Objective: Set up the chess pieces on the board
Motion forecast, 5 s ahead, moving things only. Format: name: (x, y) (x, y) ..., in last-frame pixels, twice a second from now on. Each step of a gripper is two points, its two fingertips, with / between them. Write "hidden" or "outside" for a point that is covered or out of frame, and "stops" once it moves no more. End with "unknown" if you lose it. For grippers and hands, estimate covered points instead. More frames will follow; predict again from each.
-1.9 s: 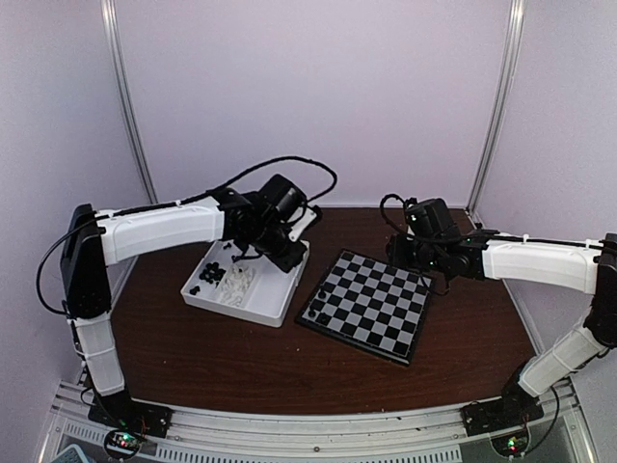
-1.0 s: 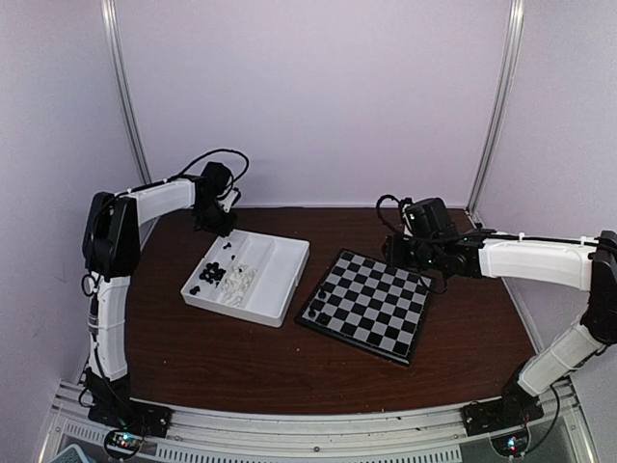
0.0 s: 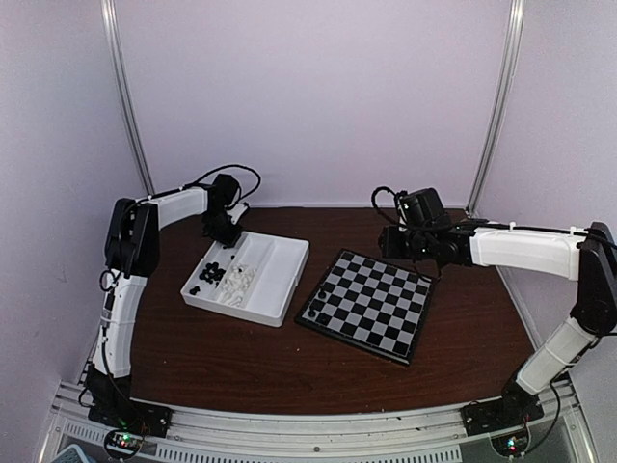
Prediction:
black chess pawn: (227, 246) (226, 247) (226, 247) (229, 247) (251, 244) (278, 247) stops
left gripper: (225, 246)/(233, 247) (225, 247)/(232, 248) (225, 248)/(231, 248) (229, 248)/(234, 247) (251, 242)/(255, 239) (278, 245)/(282, 241) (282, 247)/(286, 242) (281, 249)/(285, 243) (279, 250)/(284, 244) stops
right gripper: (383, 257)/(379, 241) (382, 256)/(378, 241) (381, 255)/(377, 240) (376, 255)/(372, 240) (356, 254)/(352, 242) (310, 255)/(306, 249) (287, 256)/(284, 252) (281, 254)/(280, 248) stops

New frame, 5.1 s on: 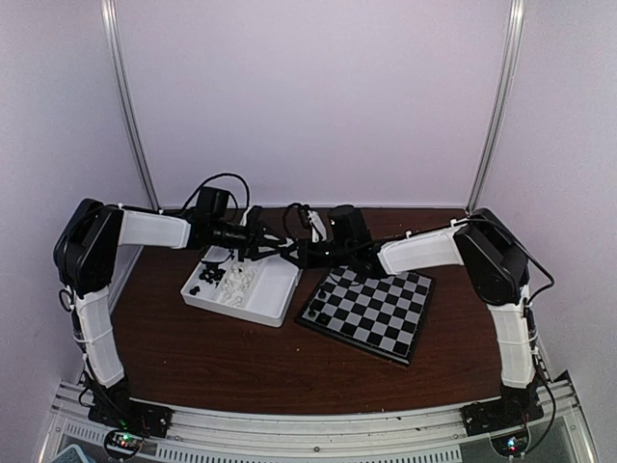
black chess pawn: (281, 250) (297, 251) (319, 273) (314, 273) (308, 276) (304, 280) (303, 279) (302, 278) (303, 276) (303, 271) (307, 259)
left gripper: (278, 253)/(286, 241) (269, 237)/(276, 229) (284, 254)/(280, 242) (293, 278)/(295, 259) (299, 290)/(306, 267) (300, 286)/(307, 266) (300, 284)/(306, 268) (301, 282)/(305, 270) (302, 278)/(306, 271) (303, 274)/(307, 268) (306, 262)/(309, 257)
right gripper: (281, 254)/(281, 249) (295, 258)/(296, 252) (320, 278)/(318, 273) (315, 279)/(313, 273) (309, 282)/(308, 275) (305, 284)/(303, 279) (304, 284)/(302, 278) (303, 283)/(301, 277) (304, 279)/(302, 275) (304, 274)/(303, 270) (308, 262)/(307, 257)

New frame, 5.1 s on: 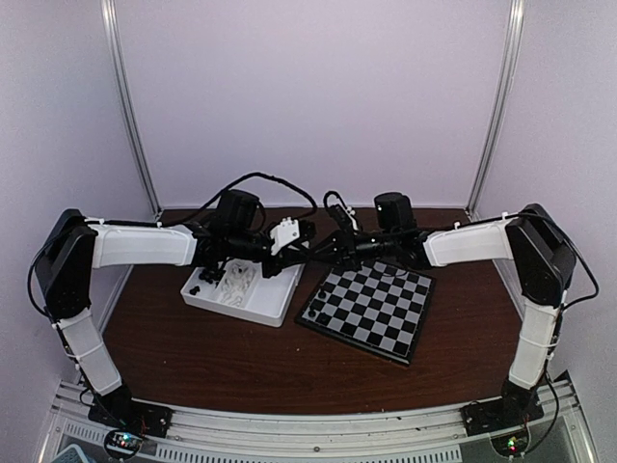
black chess pawn: (308, 255) (309, 251) (310, 251) (310, 252) (314, 255) (325, 264) (335, 274) (339, 291) (335, 305) (331, 305) (329, 307)
left gripper: (307, 258)/(309, 253) (308, 256)/(310, 249) (308, 256)/(310, 248) (308, 256)/(310, 248) (301, 257)/(303, 240) (278, 250)/(283, 234) (255, 244)/(263, 228) (242, 242)/(251, 225) (238, 242)/(246, 224) stops
right gripper: (309, 258)/(308, 253) (310, 254)/(309, 249) (311, 254)/(310, 249) (311, 254)/(310, 250) (316, 257)/(314, 253) (327, 265)/(324, 262) (337, 273)/(334, 271) (340, 290)/(337, 288) (337, 304)/(333, 302) (333, 305)/(329, 302) (331, 307)/(327, 304)

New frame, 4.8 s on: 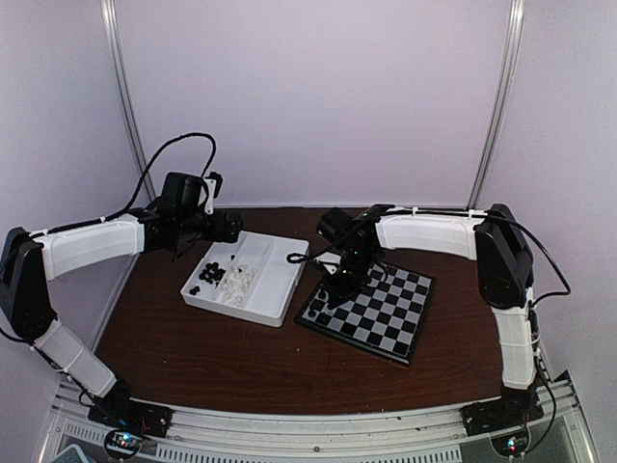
black chess pawn: (330, 307) (329, 308) (330, 310) (330, 310) (343, 280) (357, 250) (355, 257) stops
right gripper: (332, 307)/(328, 304) (331, 308)/(327, 305) (332, 309)/(328, 306) (332, 309)/(328, 306) (346, 279)/(341, 277) (360, 250)/(355, 249) (358, 256)/(353, 255) stops

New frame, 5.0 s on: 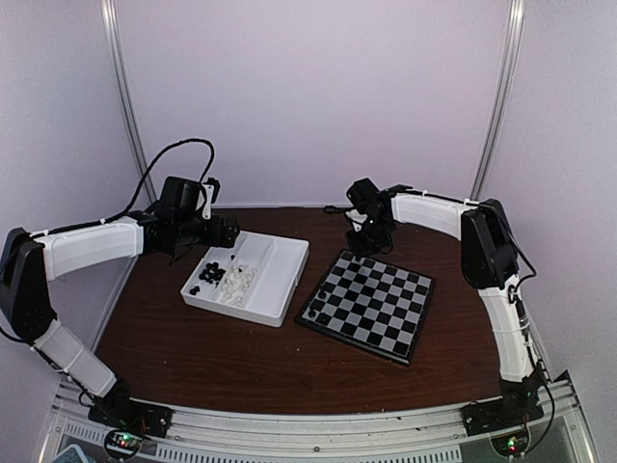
black chess pawn: (232, 258) (232, 258) (232, 258) (232, 258) (232, 258) (232, 258) (232, 258) (232, 258) (232, 258) (231, 258) (221, 247)
left gripper: (231, 247)/(240, 230) (231, 247)/(240, 230) (231, 248)/(240, 230) (228, 251)/(236, 234) (224, 255)/(231, 238) (215, 255)/(222, 246) (218, 252)/(225, 249) (225, 250)/(231, 250) (228, 256)/(235, 256) (229, 258)/(234, 256) (217, 252)/(222, 246)
right gripper: (361, 257)/(355, 256) (361, 257)/(355, 256) (363, 257)/(354, 256) (365, 253)/(356, 250) (367, 248)/(359, 242) (370, 263)/(362, 255) (368, 259)/(358, 251) (363, 251)/(353, 242) (362, 254)/(352, 245) (364, 258)/(355, 251) (368, 260)/(360, 254)

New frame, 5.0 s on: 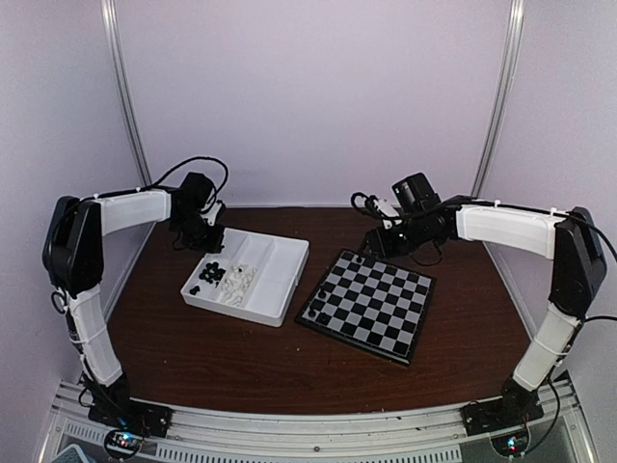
black chess pawn: (221, 247) (272, 240) (294, 279) (288, 321) (265, 340) (254, 338) hidden hidden hidden hidden hidden
left gripper: (217, 252)/(222, 246) (270, 247)/(271, 242) (295, 251)/(297, 247) (290, 268)/(292, 264) (271, 301)/(272, 297) (251, 327)/(259, 321) (245, 337)/(258, 329) (246, 339)/(259, 330) (250, 339)/(264, 329) stops
right gripper: (368, 260)/(360, 254) (320, 243)/(316, 238) (310, 242)/(304, 234) (311, 266)/(306, 260) (317, 308)/(311, 303) (317, 310)/(311, 305) (316, 310)/(311, 304) (318, 308)/(313, 302) (320, 306)/(315, 300) (322, 304)/(317, 298) (324, 299)/(318, 292)

